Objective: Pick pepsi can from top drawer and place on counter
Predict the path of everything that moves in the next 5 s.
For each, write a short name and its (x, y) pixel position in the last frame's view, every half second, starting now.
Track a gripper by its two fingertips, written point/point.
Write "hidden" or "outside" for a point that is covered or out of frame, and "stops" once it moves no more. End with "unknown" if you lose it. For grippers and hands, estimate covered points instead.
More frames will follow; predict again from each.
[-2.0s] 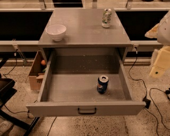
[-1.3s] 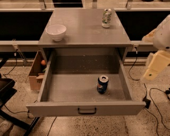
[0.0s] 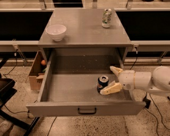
blue pepsi can: (103, 84) (103, 84) (103, 84) (103, 84) (103, 84) (103, 84) (103, 84) (102, 84) (101, 83) (97, 67) (90, 45)
robot gripper with yellow fingers: (101, 93)/(110, 67) (99, 91)/(110, 67) (96, 90)/(105, 65) (97, 90)/(105, 65) (101, 93)/(107, 68) (102, 93)/(108, 70) (100, 92)/(107, 71) (99, 87)/(105, 75) (97, 85)/(103, 74) (93, 68)/(99, 57) (86, 46)/(93, 34)

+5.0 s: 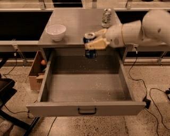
blue pepsi can: (90, 45) (83, 24) (80, 6) (79, 5) (77, 3) (76, 4) (75, 6) (75, 11) (75, 15) (75, 18) (75, 18)
robot gripper with yellow fingers: (86, 46)/(93, 34) (78, 22)/(86, 14) (74, 1)/(82, 0) (73, 0)/(81, 0) (71, 0)/(80, 0) (70, 0)/(78, 0) (69, 1)/(77, 0) (69, 7)/(77, 4) (70, 12)/(77, 8) (70, 14)/(77, 10) (71, 15)/(78, 11)

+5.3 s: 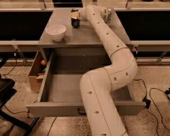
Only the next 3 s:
robot gripper with yellow fingers: (71, 15)/(78, 11) (72, 16)/(80, 12) (69, 17)/(86, 11) (68, 17)/(89, 11) (71, 14)/(93, 9) (78, 11)/(100, 7) (90, 3)/(112, 1)

